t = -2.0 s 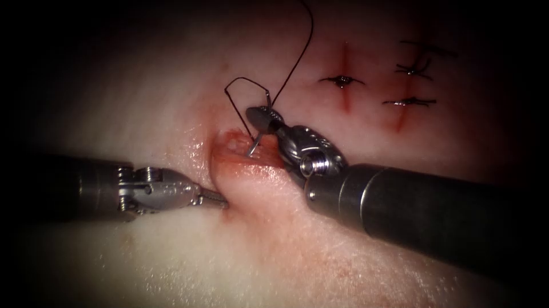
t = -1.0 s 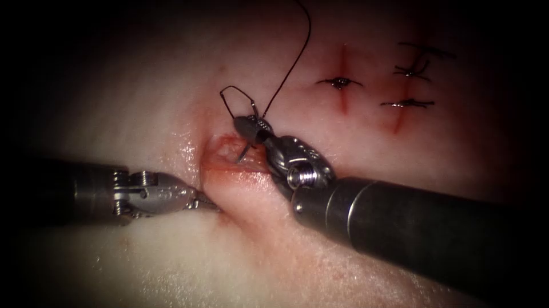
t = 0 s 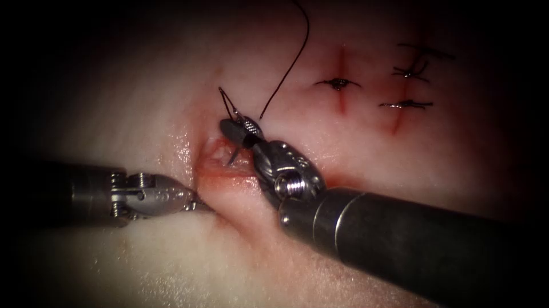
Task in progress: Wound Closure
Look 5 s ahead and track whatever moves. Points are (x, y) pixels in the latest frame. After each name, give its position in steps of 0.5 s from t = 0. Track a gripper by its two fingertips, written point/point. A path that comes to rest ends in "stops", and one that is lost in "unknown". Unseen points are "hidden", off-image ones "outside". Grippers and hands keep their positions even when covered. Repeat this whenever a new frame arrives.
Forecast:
curved suture needle: (237, 139) (232, 142) (234, 141) (238, 142) (235, 142) (231, 141) (223, 144) (214, 147) (201, 150) (185, 153) (178, 154)
black suture thread: (268, 84) (265, 86) (262, 85) (261, 85) (258, 85) (254, 84) (250, 88) (245, 91) (236, 95) (226, 99) (220, 101)
left gripper: (216, 210)/(214, 215) (211, 209)/(209, 215) (206, 208)/(204, 214) (201, 207)/(199, 213) (194, 205)/(193, 212) (185, 203)/(183, 210) (166, 197)/(165, 204) (148, 190)/(147, 198) (151, 186)/(150, 193) (160, 182)/(159, 189) (169, 179)/(167, 186)
right gripper: (220, 122)/(235, 115) (215, 124)/(229, 117) (215, 130)/(224, 126) (215, 145)/(221, 141) (211, 149)/(217, 145) (206, 151)/(211, 147) (200, 158)/(204, 153) (194, 165)/(196, 159) (185, 170)/(192, 163) (175, 175)/(188, 166) (171, 180)/(190, 169)

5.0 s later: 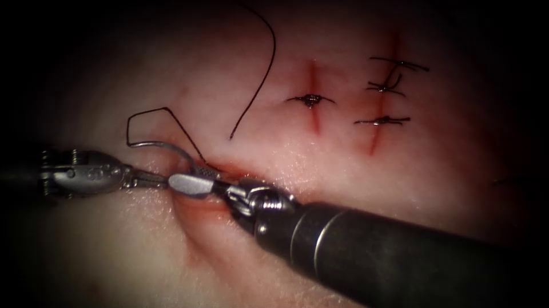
curved suture needle: (176, 154) (216, 157) (256, 161) (264, 147) (270, 135) (267, 134) (267, 134) (267, 134) (265, 130) (257, 133) (250, 140)
black suture thread: (219, 101) (234, 96) (249, 90) (248, 88) (247, 86) (245, 86) (246, 86) (246, 86) (244, 84) (238, 91) (232, 100)
left gripper: (169, 179)/(167, 186) (169, 179)/(168, 186) (169, 180)/(169, 187) (175, 181)/(174, 189) (180, 182)/(180, 191) (179, 183)/(178, 191) (178, 184)/(177, 192) stops
right gripper: (169, 181)/(188, 170) (205, 172)/(222, 152) (241, 164)/(256, 133) (266, 142)/(285, 110) (277, 126)/(299, 95) (252, 127)/(276, 101) (247, 128)/(272, 102) (248, 123)/(268, 104) (254, 108)/(262, 103) (244, 117)/(250, 114) (234, 130)/(238, 127)

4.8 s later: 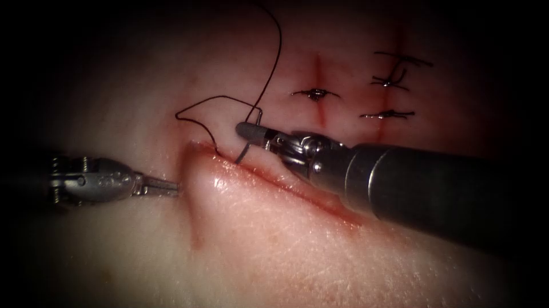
curved suture needle: (251, 139) (247, 143) (245, 150) (237, 153) (238, 152) (250, 148) (255, 146) (256, 148) (259, 147) (251, 146) (202, 148)
black suture thread: (233, 98) (231, 103) (228, 106) (224, 107) (222, 106) (227, 103) (229, 102) (231, 103) (234, 102) (236, 97) (232, 88)
left gripper: (182, 186)/(181, 194) (178, 187)/(178, 196) (172, 186)/(171, 195) (166, 186)/(165, 195) (166, 196)/(165, 205) (176, 222)/(175, 231) (192, 209)/(192, 219) (208, 208)/(208, 218) (234, 224)/(232, 233) (264, 240)/(260, 249) (269, 240)/(266, 249)
right gripper: (236, 128)/(240, 125) (230, 133)/(235, 130) (227, 142)/(231, 138) (220, 143)/(225, 140) (220, 143)/(225, 139) (230, 142)/(235, 139) (235, 140)/(239, 137) (235, 142)/(240, 138) (239, 142)/(244, 138) (232, 139)/(236, 136) (183, 129)/(187, 125)

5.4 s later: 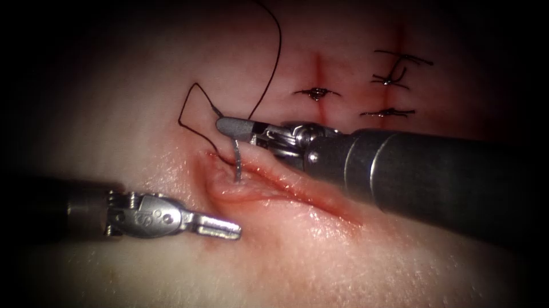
curved suture needle: (233, 139) (262, 128) (262, 124) (262, 124) (263, 126) (227, 122) (225, 130) (225, 145) (201, 162) (200, 172) (226, 163)
black suture thread: (232, 93) (233, 90) (233, 86) (233, 86) (234, 86) (221, 89) (217, 92) (215, 102) (211, 110) (217, 103) (227, 96)
left gripper: (240, 227)/(238, 237) (220, 227)/(218, 238) (217, 207)/(215, 217) (211, 210)/(209, 220) (209, 210)/(207, 220) (199, 211)/(198, 221) (191, 221)/(190, 230) (187, 230)/(186, 239) (185, 233)/(186, 242) (184, 221)/(184, 230) (185, 193)/(184, 203)
right gripper: (216, 124)/(220, 121) (245, 125)/(256, 108) (240, 135)/(277, 110) (235, 127)/(271, 104) (246, 110)/(256, 101) (204, 105)/(214, 98) (206, 112)/(213, 107) (207, 131)/(212, 128) (185, 157)/(190, 153) (190, 144)/(194, 148) (243, 104)/(244, 115)

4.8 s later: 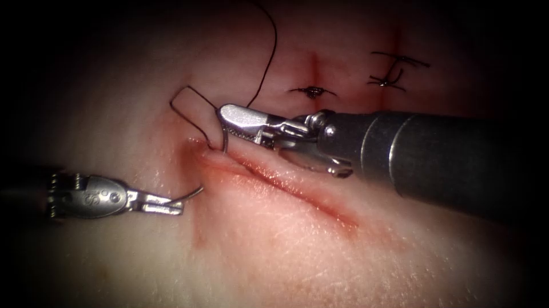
curved suture needle: (220, 163) (235, 164) (236, 165) (233, 172) (220, 181) (185, 210) (137, 222) (43, 151) (113, 113) (168, 84) (156, 87)
black suture thread: (226, 92) (229, 102) (230, 103) (233, 104) (233, 105) (243, 109) (243, 114) (204, 127) (207, 134) (208, 140) (202, 143)
left gripper: (183, 203)/(182, 212) (188, 179)/(187, 188) (207, 163)/(204, 193) (212, 167)/(209, 187) (211, 169)/(207, 181) (168, 198)/(161, 210) (114, 212)/(105, 224) (10, 147)/(9, 159) (86, 101)/(87, 114) (144, 65)/(148, 79) (130, 70)/(134, 83)
right gripper: (219, 112)/(220, 125) (279, 92)/(280, 101) (269, 127)/(269, 131) (254, 192)/(250, 165) (229, 262)/(224, 210) (222, 251)/(222, 204) (218, 243)/(223, 202) (221, 250)/(226, 208) (224, 236)/(231, 192) (222, 217)/(229, 179) (207, 190)/(208, 181)

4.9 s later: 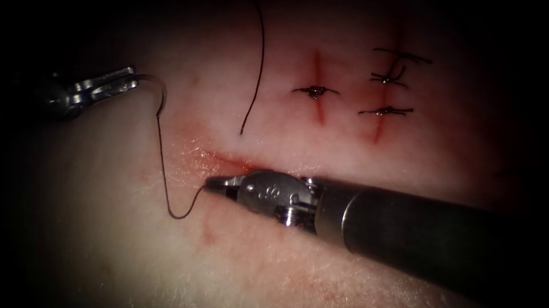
curved suture needle: (160, 87) (140, 88) (120, 88) (99, 88) (109, 90) (119, 91) (122, 92) (107, 90) (91, 88) stops
black suture thread: (204, 141) (194, 152) (185, 163) (175, 174) (180, 189) (185, 204) (190, 198) (189, 191) (186, 192) stops
left gripper: (134, 69)/(137, 83) (116, 70)/(119, 83) (98, 72)/(101, 84) (80, 73)/(83, 84) (89, 75)/(93, 86) (99, 76)/(103, 89) (102, 78)/(105, 90) (87, 75)/(91, 87) (71, 73)/(74, 85) stops
right gripper: (206, 187)/(207, 181) (212, 202)/(212, 181) (218, 217)/(218, 182) (225, 233)/(224, 183) outside outside (208, 298)/(197, 242) (248, 303)/(243, 271) (302, 305)/(301, 275) (283, 266)/(282, 209) (223, 207)/(224, 172)

